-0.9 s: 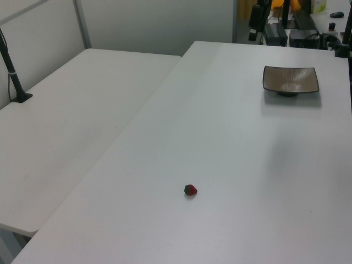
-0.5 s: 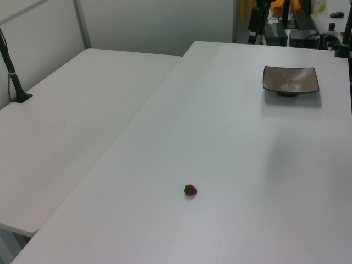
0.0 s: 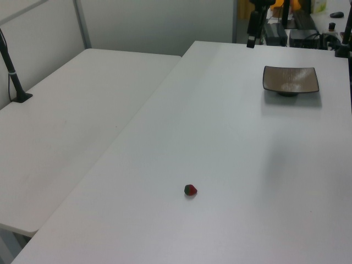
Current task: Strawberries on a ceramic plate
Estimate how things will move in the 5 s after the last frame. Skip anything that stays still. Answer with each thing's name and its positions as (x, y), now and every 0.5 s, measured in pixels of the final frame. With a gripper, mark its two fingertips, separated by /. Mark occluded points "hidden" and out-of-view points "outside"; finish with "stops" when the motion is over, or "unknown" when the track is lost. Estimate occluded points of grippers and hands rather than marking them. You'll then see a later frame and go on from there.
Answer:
red strawberry: (190, 190) (190, 190) (190, 190) (190, 190) (190, 190) (190, 190) (190, 190) (190, 189) (188, 180) (213, 135) (243, 104)
gripper: (256, 39)/(250, 48) (239, 67)/(236, 79) (211, 108)/(209, 122) (198, 135)/(195, 150) (196, 161)/(195, 178) (195, 171)/(196, 190) (191, 178)/(192, 197) (188, 188)/(189, 195) (185, 181)/(186, 187) (209, 134)/(209, 139) (241, 103)/(240, 108)

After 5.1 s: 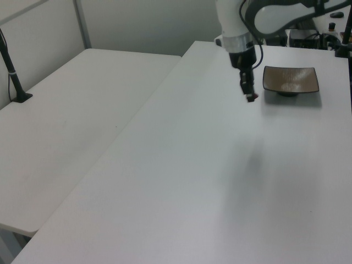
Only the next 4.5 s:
red strawberry: (252, 96) (285, 73) (297, 74) (298, 74) (299, 75) (301, 84) (294, 81) stops
gripper: (251, 97)/(250, 102) (285, 74)/(286, 77) (298, 76)/(298, 78) (300, 76)/(300, 78) (301, 76)/(301, 78) (299, 72)/(300, 78) (295, 70)/(296, 77) (292, 44)/(292, 52) (291, 23)/(287, 30) (287, 26)/(284, 34)

